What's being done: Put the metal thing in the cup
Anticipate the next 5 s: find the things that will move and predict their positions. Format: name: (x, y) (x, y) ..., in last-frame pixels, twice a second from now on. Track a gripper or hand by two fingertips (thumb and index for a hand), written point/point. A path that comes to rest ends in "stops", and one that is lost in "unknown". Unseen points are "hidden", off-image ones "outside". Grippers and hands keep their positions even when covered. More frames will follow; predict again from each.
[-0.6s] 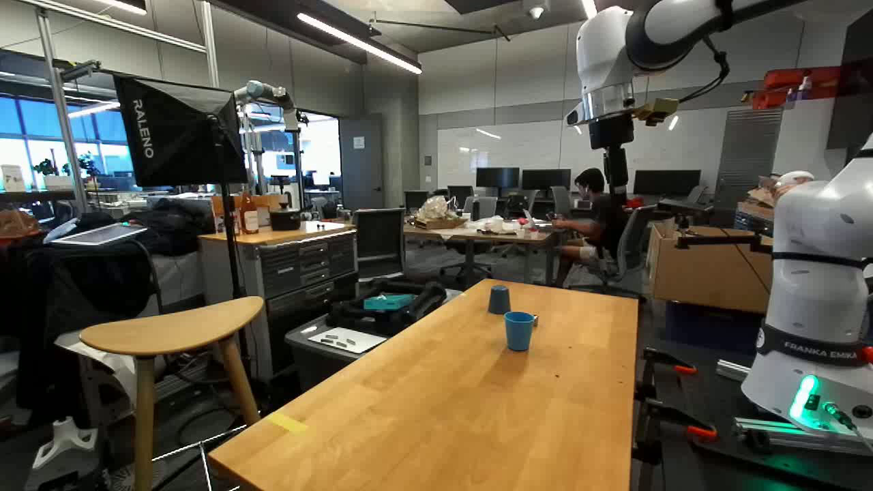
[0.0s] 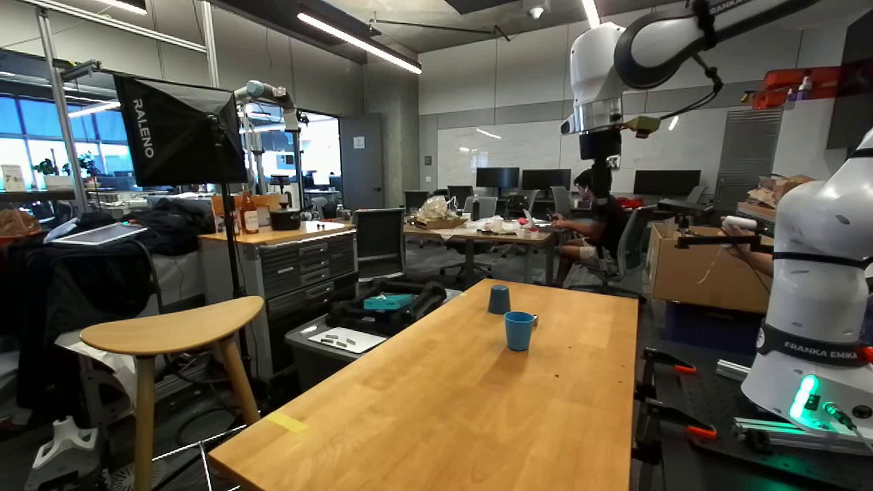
small metal piece: (531, 321) (531, 321) (531, 321) (531, 321) (531, 321) (531, 321) (531, 321) (534, 313) (537, 300) (532, 289) (522, 296)
human hand: (733, 222)/(719, 225) (728, 229)/(715, 234) (724, 236)/(711, 243) (718, 247)/(707, 256) (722, 256)/(709, 267) (725, 258)/(711, 270) (728, 256)/(715, 267) (739, 228)/(726, 238) (745, 201)/(731, 211) (727, 211)/(711, 222) (715, 219)/(699, 228)
gripper: (606, 207)/(605, 215) (584, 241)/(567, 248) (582, 259)/(562, 268) (565, 289)/(540, 296) (554, 303)/(528, 308) (547, 314)/(522, 318) (541, 322)/(523, 325) (536, 322)/(528, 323) (545, 302)/(536, 304) (536, 292)/(528, 293) (526, 302)/(517, 302)

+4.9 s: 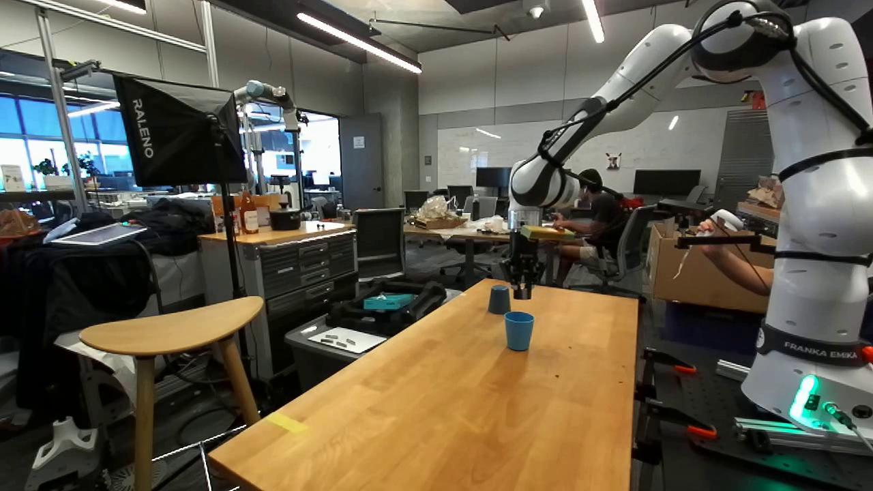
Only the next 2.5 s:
small metal piece: (522, 293) (520, 302) (517, 312) hidden hidden hidden
human hand: (715, 220)/(698, 229) (717, 217)/(701, 226) (719, 215)/(704, 224) (727, 204)/(711, 209) (746, 182)/(728, 178) (756, 170)/(737, 161)
gripper: (528, 298)/(519, 299) (522, 312)/(513, 313) (523, 320)/(507, 322) (513, 316)/(512, 316) (520, 281)/(517, 282) (547, 252)/(539, 255)

